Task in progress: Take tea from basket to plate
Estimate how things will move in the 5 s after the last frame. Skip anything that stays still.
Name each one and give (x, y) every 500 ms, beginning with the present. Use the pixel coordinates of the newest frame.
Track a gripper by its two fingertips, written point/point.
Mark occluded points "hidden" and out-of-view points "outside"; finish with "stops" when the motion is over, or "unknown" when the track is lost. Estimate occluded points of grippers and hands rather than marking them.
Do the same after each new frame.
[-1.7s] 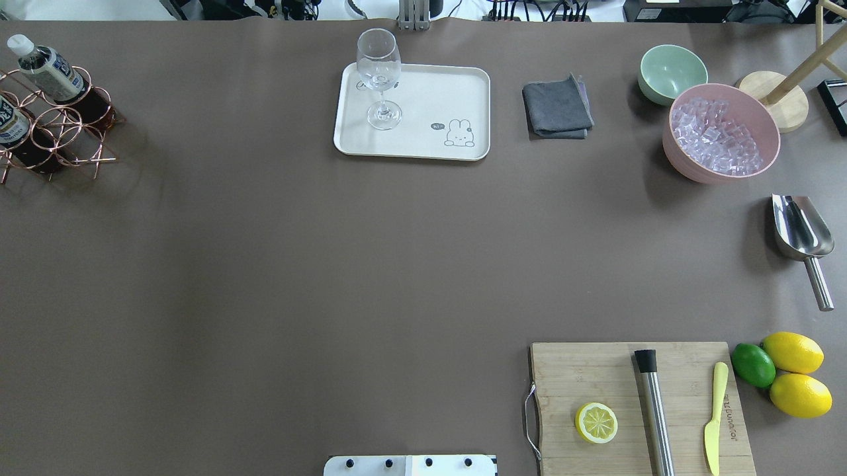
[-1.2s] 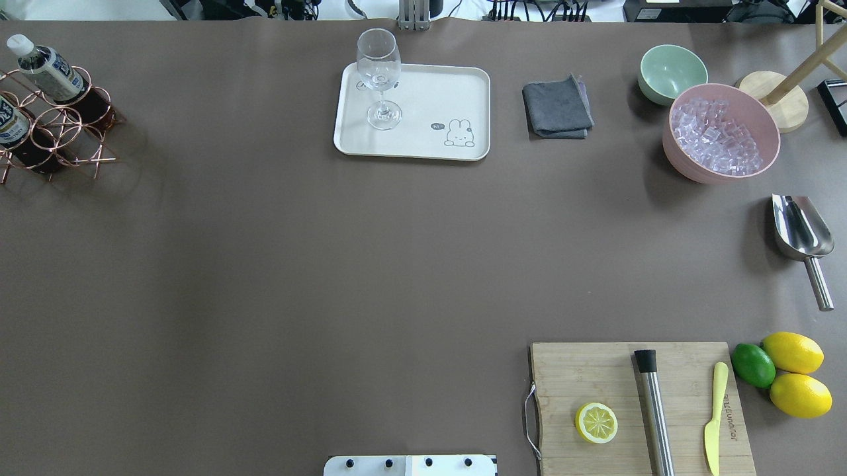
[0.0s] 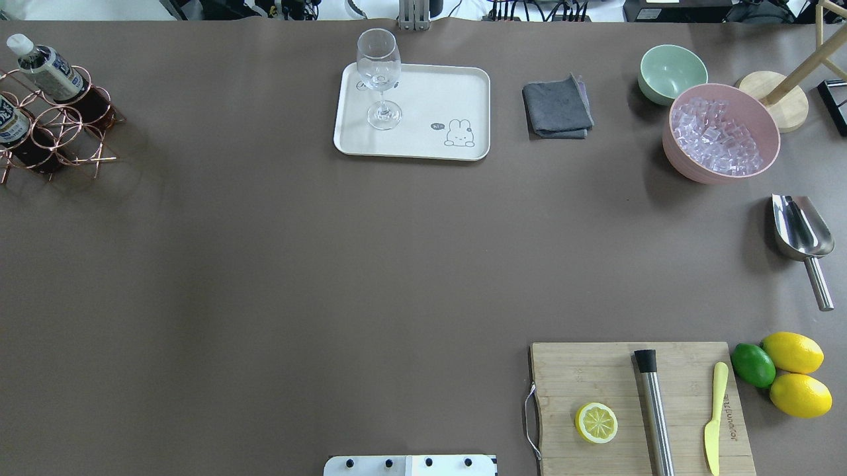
copper wire basket: (37, 124) (47, 126) (57, 127) (128, 137) (217, 160) (307, 214) (369, 259) (387, 287) (397, 296) stops
tea bottle with white cap: (61, 82) (71, 80) (81, 78) (170, 94) (277, 124) (369, 179) (425, 222) (439, 248) (448, 256) (449, 263) (449, 263)
tea bottle with white cap: (16, 131) (21, 131) (26, 131) (109, 146) (209, 173) (301, 228) (365, 275) (383, 303) (394, 312) stops
tea bottle with white cap: hidden hidden hidden hidden (162, 114) (256, 170) (318, 224) (329, 253) (337, 262) stops
robot's left gripper: outside outside outside outside (140, 47)/(137, 64) (271, 114)/(268, 132) (339, 181)/(338, 198) (370, 222)/(371, 239) (381, 238)/(383, 255) stops
robot's right gripper: outside outside outside outside (836, 187)/outside (776, 151)/(823, 137) (713, 141)/(751, 117) (628, 154)/(661, 127) (559, 148)/(594, 116) (482, 181)/(522, 147) (459, 203)/(500, 166)

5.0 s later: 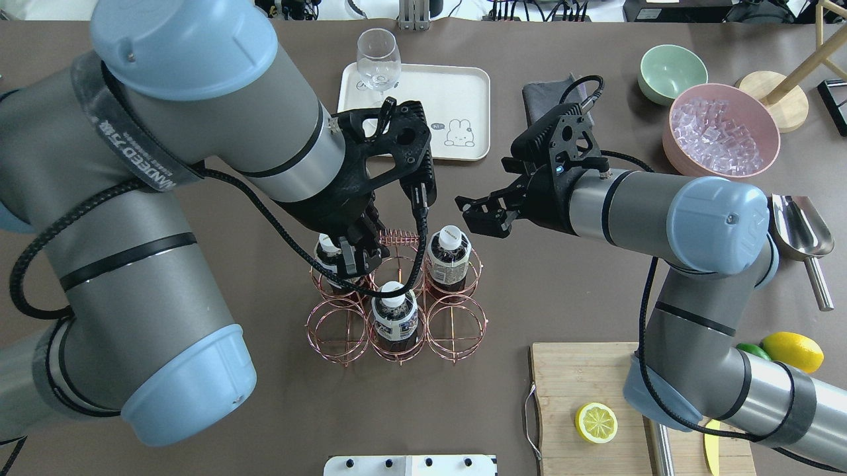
copper wire basket: (396, 300) (396, 300) (396, 299) (396, 299) (397, 299) (398, 298) (400, 297) (400, 297) (400, 297) (406, 292) (405, 278)
tea bottle with white cap: (449, 263) (449, 263) (449, 262) (449, 261) (451, 257) (453, 250) (454, 244) (459, 216) (480, 176) (477, 132) (467, 94)
tea bottle with white cap: (394, 317) (394, 317) (394, 317) (394, 316) (396, 316) (397, 315) (398, 313) (398, 313) (398, 313) (404, 310) (402, 297)
robot's right gripper: (460, 201)/(502, 165) (437, 218)/(482, 181) (425, 243)/(469, 205) (428, 247)/(466, 214) (435, 237)/(453, 221) (433, 231)/(449, 217) (440, 221)/(456, 206) (444, 186)/(462, 172) (469, 133)/(488, 119) (469, 92)/(488, 79) (452, 55)/(469, 44)

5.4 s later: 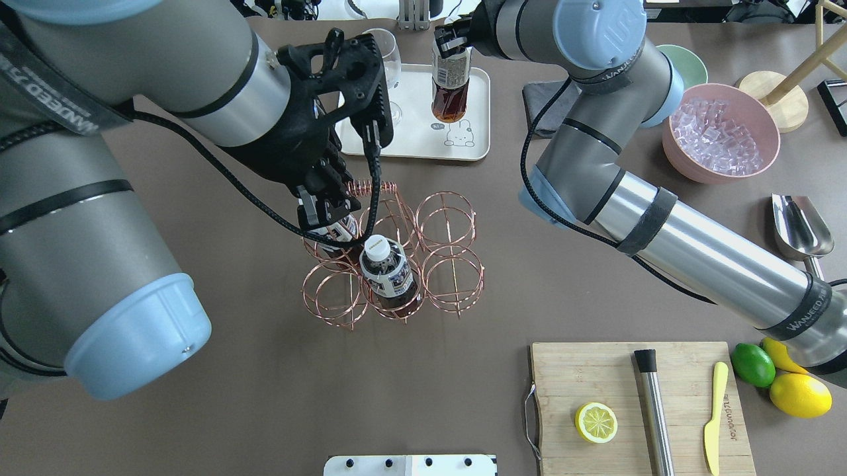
copper wire basket: (393, 257) (343, 212) (255, 163) (177, 121) (100, 98) (63, 96) (56, 106) (58, 112) (59, 117) stops
tea bottle with white cap: (390, 275) (336, 230) (247, 177) (163, 128) (78, 99) (38, 101) (29, 113) (31, 116) stops
tea bottle with white cap: (336, 233) (282, 183) (197, 124) (122, 73) (48, 48) (11, 61) (3, 79) (5, 86) (6, 90) stops
robot's left gripper: (356, 197)/(358, 214) (289, 136)/(289, 153) (170, 58)/(168, 74) outside/(47, 8) outside outside outside outside outside stops
robot's right gripper: (438, 32)/(455, 23) (443, 37)/(460, 28) (446, 43)/(462, 35) (444, 48)/(460, 40) (434, 56)/(475, 34) (435, 51)/(478, 28) (474, 57)/(525, 32) (574, 128)/(624, 114) (685, 160)/(736, 153) (820, 145)/outside outside

